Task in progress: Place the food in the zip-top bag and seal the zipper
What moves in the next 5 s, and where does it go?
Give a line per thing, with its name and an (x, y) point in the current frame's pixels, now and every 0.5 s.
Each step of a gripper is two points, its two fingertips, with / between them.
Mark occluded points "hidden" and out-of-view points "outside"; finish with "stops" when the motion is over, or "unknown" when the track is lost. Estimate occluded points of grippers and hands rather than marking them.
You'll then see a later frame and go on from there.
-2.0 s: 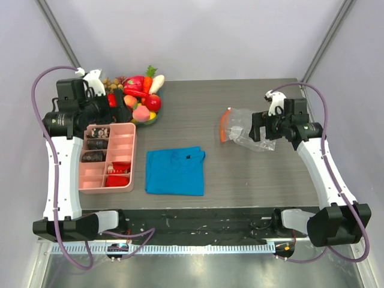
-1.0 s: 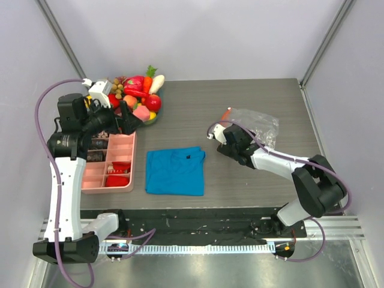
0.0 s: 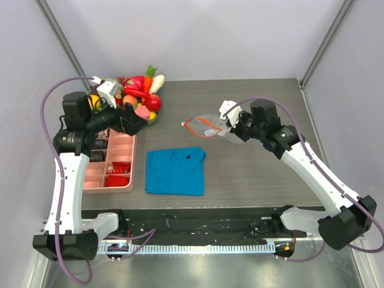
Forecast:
clear zip-top bag with orange zipper: (214, 128) (207, 155) (207, 155) (201, 137) (209, 130) (208, 127) (204, 124) (207, 128) (205, 126) (213, 126) (228, 128)
robot's left gripper: (131, 113)/(148, 121) (174, 132)/(182, 154) (189, 154)/(189, 154) (185, 136)/(185, 136) (196, 130)/(196, 130) (198, 127)/(198, 127) (188, 127)/(189, 127) (197, 131)/(197, 131) (194, 129)/(194, 129) (183, 125)/(193, 121) (146, 103)/(164, 101)
robot's right gripper: (232, 127)/(232, 127) (224, 146)/(224, 146) (222, 146)/(222, 145) (227, 126)/(245, 111) (216, 121)/(228, 117) (208, 123)/(212, 121) (220, 119)/(220, 119) (217, 122)/(218, 121) (218, 122)/(218, 122) (221, 122)/(221, 122) (237, 123)/(237, 123)

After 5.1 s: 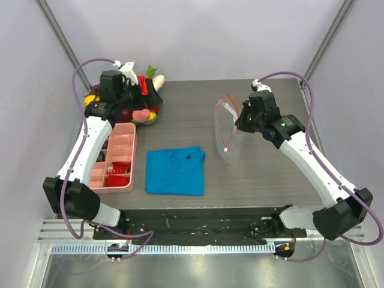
clear zip-top bag with orange zipper: (229, 128) (230, 136) (227, 136) (226, 136) (222, 135) (202, 133) (187, 131) (190, 133) (192, 133) stops
pink peach: (141, 113) (141, 113) (141, 113) (141, 113) (141, 109) (143, 93) (163, 86) (192, 114) (188, 132) (193, 140) (194, 140)
robot's left gripper: (144, 102)/(162, 100) (136, 108)/(156, 112) (133, 109)/(151, 116) (135, 111)/(152, 118) (137, 109)/(150, 114) (139, 90)/(155, 94) (156, 84)/(170, 88) (188, 115)/(200, 120) (173, 107)/(190, 114) (121, 96)/(142, 97) (116, 108)/(136, 111)
robot's right gripper: (237, 124)/(237, 124) (222, 128)/(222, 128) (218, 125)/(218, 125) (217, 125)/(217, 125) (216, 125)/(216, 125) (200, 120)/(200, 120) (195, 125)/(195, 125) (199, 126)/(199, 126) (201, 125)/(201, 125) stops

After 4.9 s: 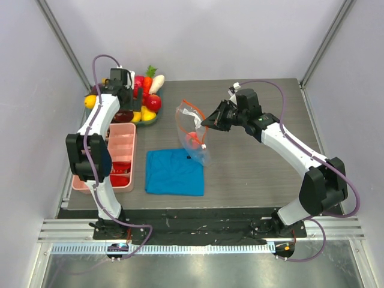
pink peach: (194, 140) (194, 140) (194, 140) (194, 140) (197, 141) (203, 143) stops
dark red apple: (122, 114) (123, 114) (124, 112) (174, 97) (197, 111) (201, 144) (203, 152) stops
robot's left gripper: (116, 107)/(136, 110) (115, 110)/(135, 114) (118, 109)/(136, 113) (160, 80)/(179, 86) (188, 114)/(203, 122) (170, 98)/(188, 104) (145, 101)/(165, 99) (144, 101)/(163, 96) (146, 104)/(163, 101) (136, 90)/(156, 85) (145, 103)/(164, 100)

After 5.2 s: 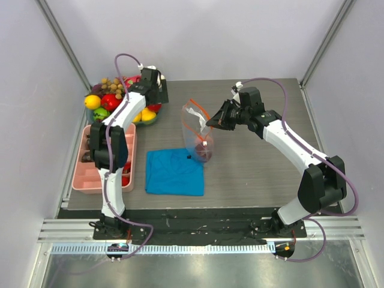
bright red apple: (153, 103) (151, 103) (170, 87) (197, 118) (192, 138) (193, 136) stops
red chili pepper: hidden hidden (144, 95) hidden hidden (144, 95) (144, 95) (144, 95) (142, 91) (149, 75) (186, 101)
robot's left gripper: (145, 103)/(164, 100) (144, 102)/(159, 101) (163, 80)/(179, 79) (190, 109)/(205, 112) (166, 98)/(187, 100) (137, 95)/(152, 87) (135, 98)/(143, 89) (137, 99)/(143, 91) (136, 95)/(140, 90) (143, 69)/(149, 66) (187, 97)/(194, 99)

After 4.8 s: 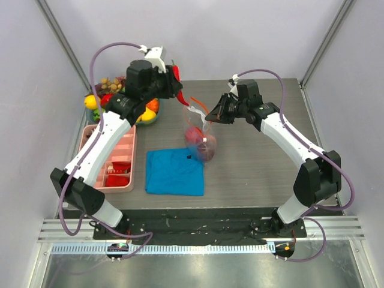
red chili pepper: (179, 86) (195, 120) (197, 136) (197, 140) stops
carrot with green leaves: hidden (148, 85) (148, 85) (148, 85) (148, 85) (148, 85) (148, 83) (150, 59) (197, 85) (199, 122) (203, 135)
robot's left gripper: (175, 85)/(182, 85) (192, 113)/(202, 116) (159, 100)/(179, 101) (133, 90)/(147, 89) (140, 79)/(152, 79) (143, 80)/(153, 81) (145, 81)/(152, 82) (145, 53)/(154, 54) (191, 82)/(200, 82) (194, 117)/(203, 116) (172, 112)/(190, 108)

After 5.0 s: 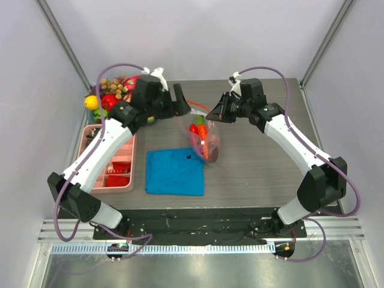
dark red apple: (210, 153) (214, 151) (216, 151) (216, 151) (216, 151) (215, 151) (216, 151) (218, 150) stops
small orange peach: (130, 101) (130, 101) (130, 101) (130, 101) (130, 102) (154, 86) (195, 118) (200, 145) stops
robot's left gripper: (172, 111)/(189, 108) (116, 92)/(132, 89) (121, 97)/(135, 93) (122, 103)/(135, 97) (125, 104)/(135, 98) (134, 85)/(146, 81) (188, 118)/(201, 120) (159, 105)/(178, 105) (90, 96)/(108, 89) (80, 103)/(97, 97) (83, 104)/(98, 97)

